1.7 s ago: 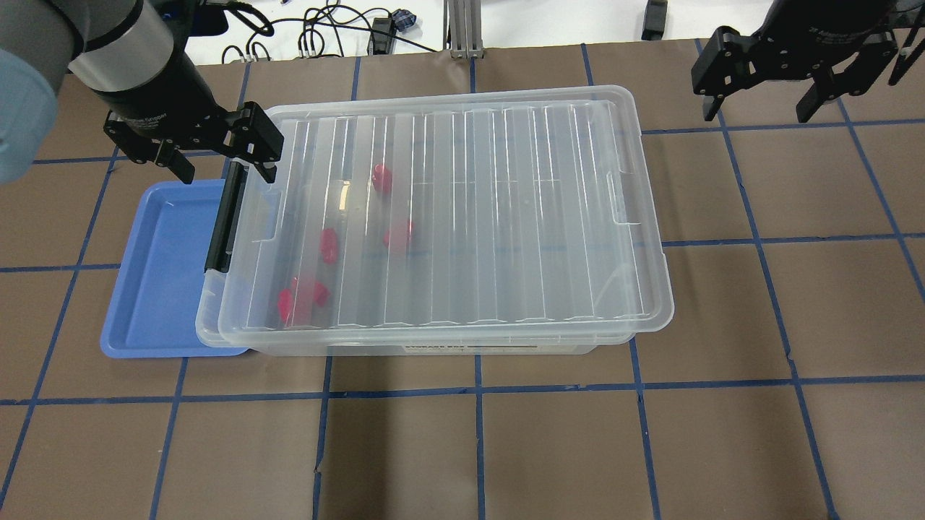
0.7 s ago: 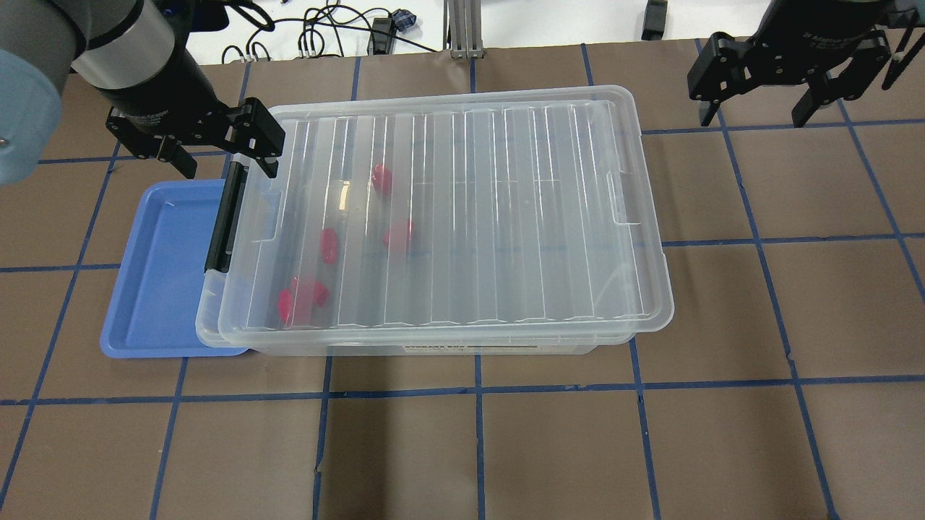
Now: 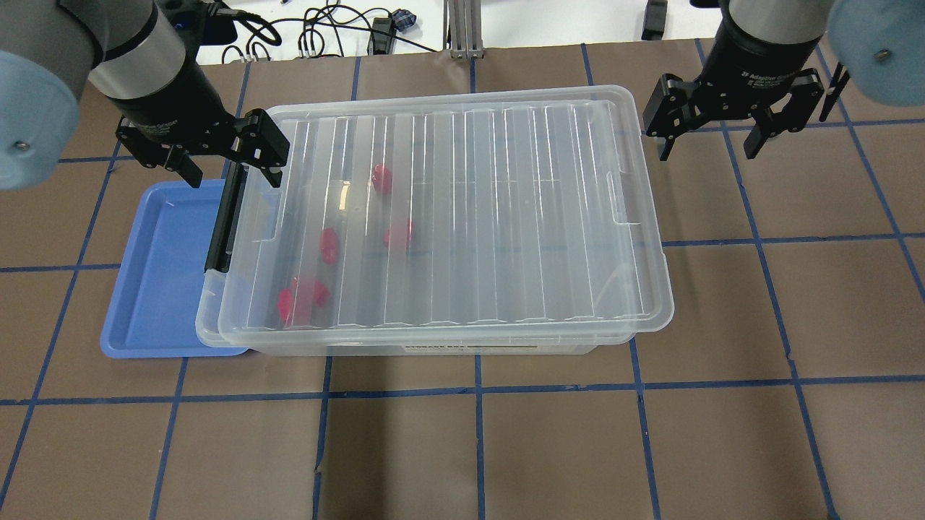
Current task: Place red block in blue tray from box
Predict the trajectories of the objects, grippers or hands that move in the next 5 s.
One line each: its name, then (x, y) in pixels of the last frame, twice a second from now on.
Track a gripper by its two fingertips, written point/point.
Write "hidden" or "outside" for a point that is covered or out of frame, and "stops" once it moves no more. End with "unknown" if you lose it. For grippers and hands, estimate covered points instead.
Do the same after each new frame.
clear plastic lid: (448, 215) (448, 215) (448, 215) (448, 215) (449, 215) (454, 215) (463, 215) (490, 215) (520, 214) (548, 214) (568, 213)
robot's left gripper: (202, 181)/(275, 180) (202, 178)/(275, 178) (202, 178)/(276, 177) (201, 174)/(275, 173) (198, 170)/(272, 169) (190, 166)/(264, 171) (180, 164)/(255, 168) (167, 158)/(242, 159) (168, 156)/(244, 152) (179, 163)/(254, 158) (187, 168)/(261, 162)
robot's right gripper: (665, 155)/(744, 154) (645, 214)/(714, 213) (635, 220)/(701, 220) (633, 212)/(696, 212) (637, 207)/(700, 207) (642, 207)/(705, 203) (655, 207)/(719, 200) (688, 205)/(753, 196) (713, 205)/(779, 194) (743, 205)/(810, 194) (768, 205)/(836, 194)

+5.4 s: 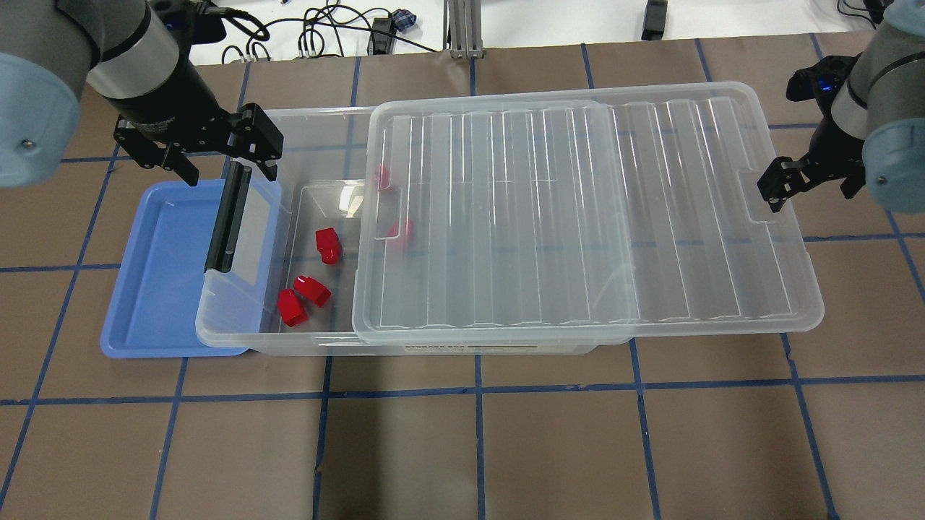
red block: (328, 246) (328, 246) (328, 246) (328, 246) (328, 246) (328, 246) (328, 246) (328, 246) (328, 246) (328, 246) (314, 232)
robot's left gripper: (199, 178)/(270, 173) (207, 186)/(277, 182) (223, 197)/(290, 193) (255, 205)/(315, 198) (270, 219)/(327, 206) (287, 230)/(340, 218) (295, 237)/(346, 227) (302, 246)/(351, 237) (306, 244)/(352, 236) (317, 244)/(342, 241) (307, 231)/(326, 228)
robot's right gripper: (776, 205)/(844, 194) (778, 204)/(846, 192) (757, 179)/(825, 171) (703, 149)/(778, 150) (639, 135)/(721, 141) stops

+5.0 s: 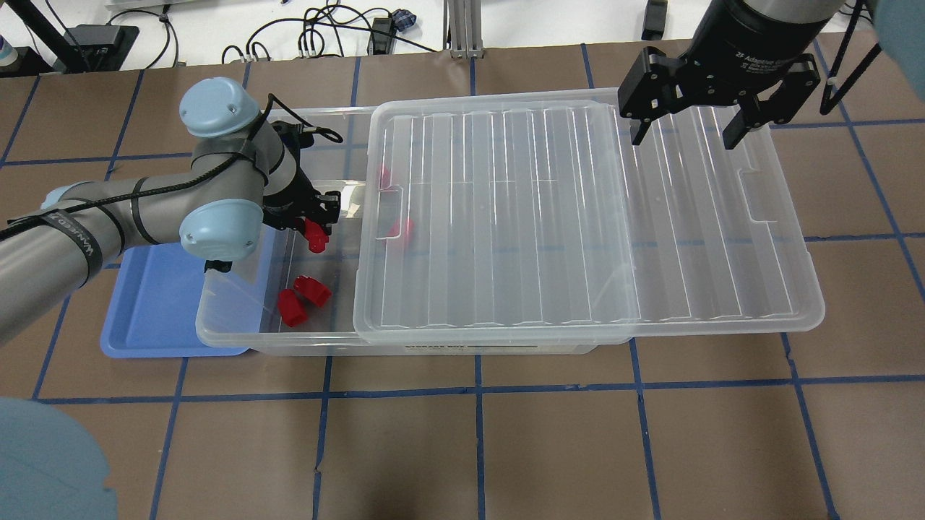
clear plastic lid: (582, 212) (582, 212) (582, 212) (582, 212) (582, 212) (582, 212) (582, 212) (581, 212) (573, 211) (529, 213) (493, 214)
red block: (315, 234) (295, 201) (223, 171) (195, 201) (180, 248) (182, 255) (187, 257) stops
robot's left gripper: (309, 233)/(327, 231) (291, 201)/(311, 199) (229, 164)/(252, 162) (141, 192)/(161, 192) (171, 244)/(188, 245) (161, 243)/(195, 244) (122, 212)/(176, 214) (139, 158)/(201, 164) (184, 154)/(251, 149) (195, 148)/(267, 144) (186, 151)/(262, 148)
robot's right gripper: (638, 137)/(722, 142) (638, 137)/(723, 142) (693, 120)/(778, 125) (830, 118)/(918, 120) (889, 178)/outside (838, 235)/(902, 235) (814, 232)/(879, 235) (797, 224)/(860, 226) (778, 220)/(842, 223) (734, 212)/(799, 215) (694, 212)/(759, 217)

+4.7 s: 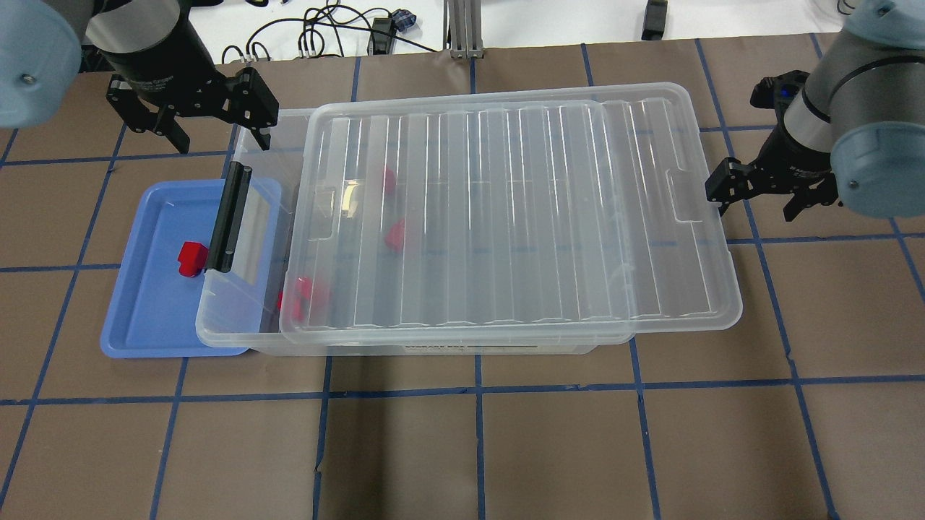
clear plastic lid: (507, 214) (485, 214) (462, 215) (451, 215) stops
robot's left gripper: (189, 148)/(264, 144) (187, 152)/(262, 149) (186, 152)/(261, 149) (182, 152)/(259, 149) (180, 160)/(257, 156) (179, 159)/(256, 156) (178, 158)/(256, 155) (179, 157)/(256, 153) (182, 153)/(259, 149) (192, 135)/(269, 133) (207, 134)/(284, 130)
robot's right gripper: (718, 212)/(783, 215) (681, 213)/(745, 218) (663, 214)/(727, 221) (676, 197)/(742, 202) (686, 141)/(766, 146) (629, 132)/(714, 136) (618, 122)/(700, 126) (621, 112)/(702, 118) (622, 116)/(703, 123) stops

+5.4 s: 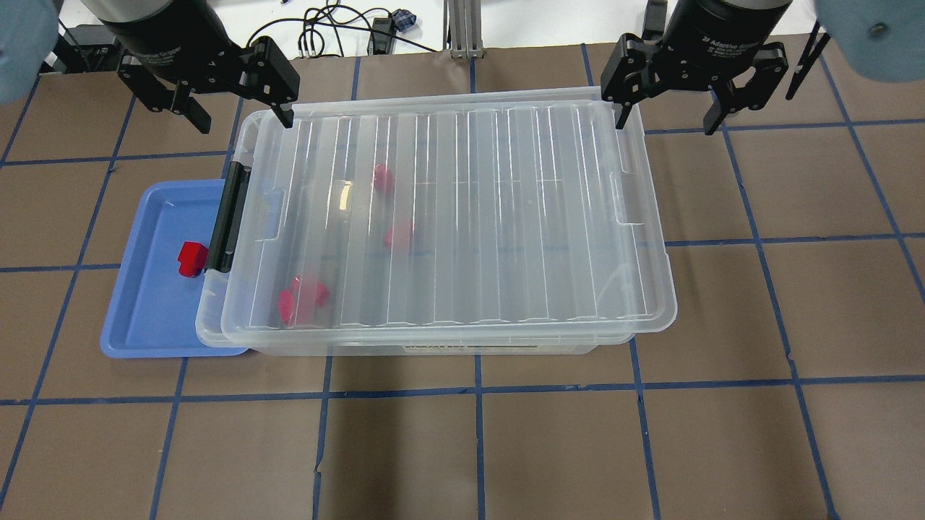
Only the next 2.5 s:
robot's left gripper: (211, 127)/(287, 121) (213, 130)/(289, 124) (215, 127)/(290, 120) (209, 140)/(285, 134) (201, 153)/(279, 148) (198, 151)/(275, 145)

